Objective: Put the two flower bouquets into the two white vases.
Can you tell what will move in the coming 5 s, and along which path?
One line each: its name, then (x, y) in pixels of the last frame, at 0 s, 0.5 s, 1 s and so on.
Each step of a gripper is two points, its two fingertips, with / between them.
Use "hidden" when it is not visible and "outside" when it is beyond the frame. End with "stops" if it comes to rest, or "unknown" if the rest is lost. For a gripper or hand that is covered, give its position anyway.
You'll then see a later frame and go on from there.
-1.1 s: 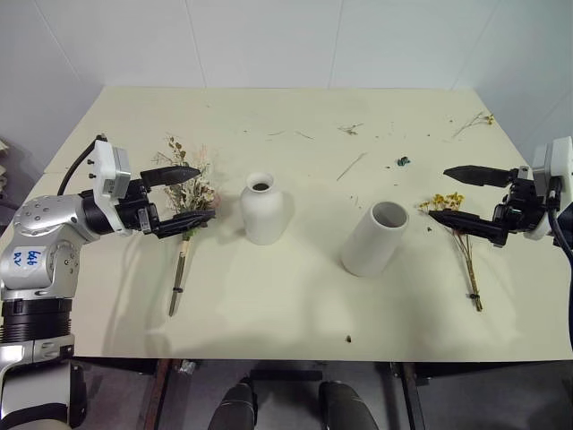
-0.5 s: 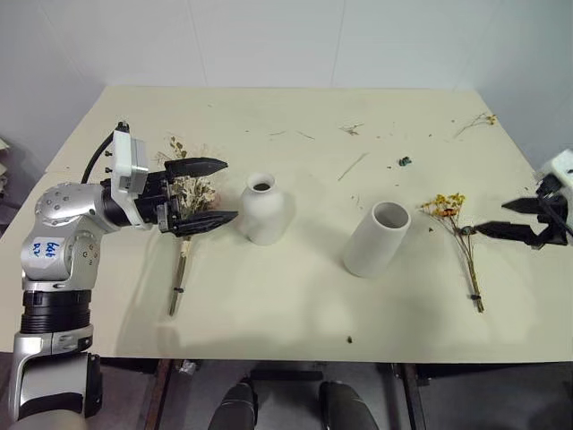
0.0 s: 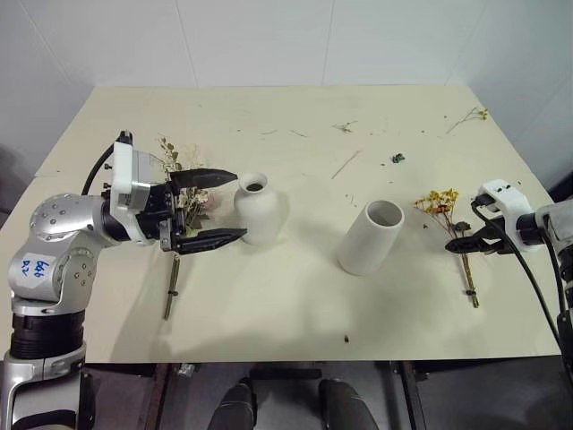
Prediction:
yellow and orange flower bouquet: (455, 235) (453, 229) (503, 85) (458, 67) (432, 106) (396, 158) (382, 178) stops
cream flower bouquet with green leaves: (185, 206) (185, 206) (185, 206) (185, 206) (185, 206) (185, 206) (185, 206) (181, 174) (175, 120) (168, 66) (186, 39)
left gripper: (238, 176)/(247, 231) (238, 178)/(247, 235) (251, 172)/(258, 225) (258, 173)/(262, 224) (247, 168)/(254, 218) (189, 177)/(203, 216) (177, 226)/(190, 244) (189, 224)/(200, 232) (186, 175)/(196, 181) (182, 125)/(191, 129) (209, 97)/(217, 102)
right gripper: (465, 237)/(445, 247) (459, 236)/(452, 241) (489, 116)/(483, 120) (449, 76)/(442, 81) (414, 140)/(406, 143) (434, 159)/(415, 179) (462, 167)/(445, 201) (457, 173)/(449, 213) (444, 175)/(439, 217) (431, 176)/(430, 222) (440, 177)/(433, 220)

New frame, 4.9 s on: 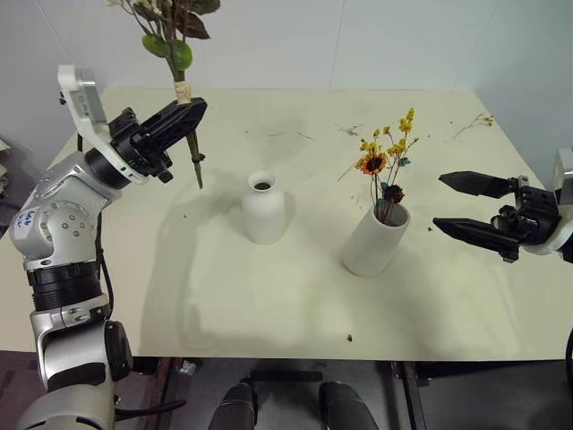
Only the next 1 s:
cream flower bouquet with green leaves: (176, 39) (226, 36) (239, 58)
left gripper: (199, 99)/(207, 104) (248, 90)/(256, 95) (262, 116)/(269, 121)

